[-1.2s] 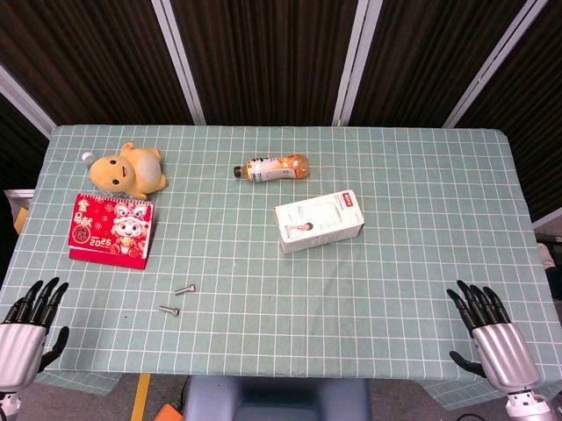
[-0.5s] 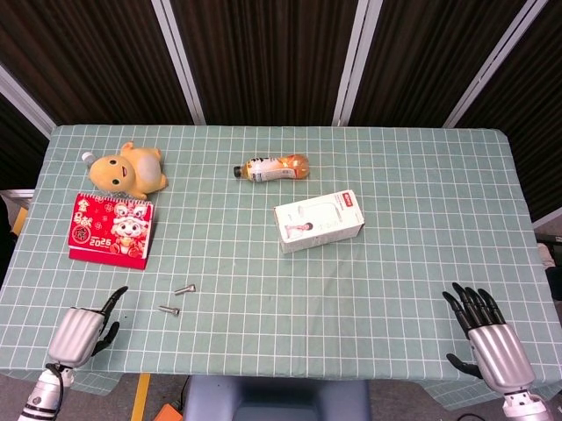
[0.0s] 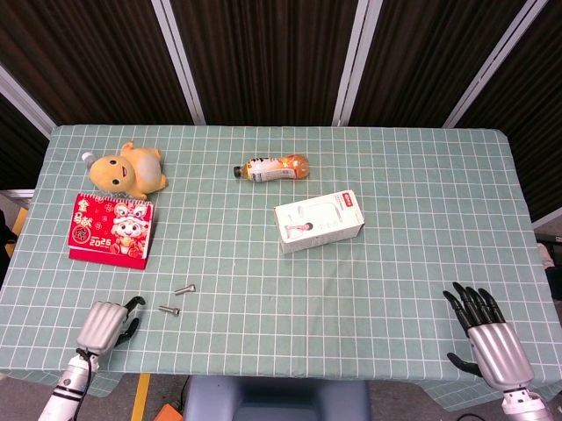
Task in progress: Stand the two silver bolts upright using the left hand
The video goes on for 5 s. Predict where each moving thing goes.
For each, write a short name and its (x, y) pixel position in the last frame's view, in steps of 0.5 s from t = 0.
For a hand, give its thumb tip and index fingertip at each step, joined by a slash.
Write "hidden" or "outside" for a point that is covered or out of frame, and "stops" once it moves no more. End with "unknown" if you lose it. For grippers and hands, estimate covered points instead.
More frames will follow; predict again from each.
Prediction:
left robot hand: (137, 318)/(144, 303) (153, 314)/(159, 304) (160, 312)/(164, 305) (162, 311)/(164, 305) (162, 313)/(164, 306) (165, 317)/(167, 310) (165, 315)/(171, 304) (162, 299)/(167, 284) (168, 290)/(172, 274) (181, 289)/(184, 275) (185, 291)/(189, 279)

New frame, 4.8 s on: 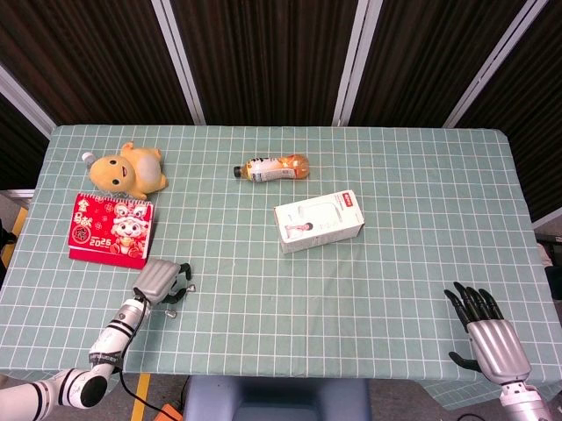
left robot hand: (184, 289)/(189, 279) (185, 294)/(190, 280) (183, 294)/(185, 282) (177, 293)/(179, 283) (176, 293)/(178, 283) (177, 292)/(178, 284) (175, 290)/(175, 285) (176, 289)/(176, 283) (177, 290)/(177, 285) (179, 293)/(179, 287) (183, 294)/(184, 287)

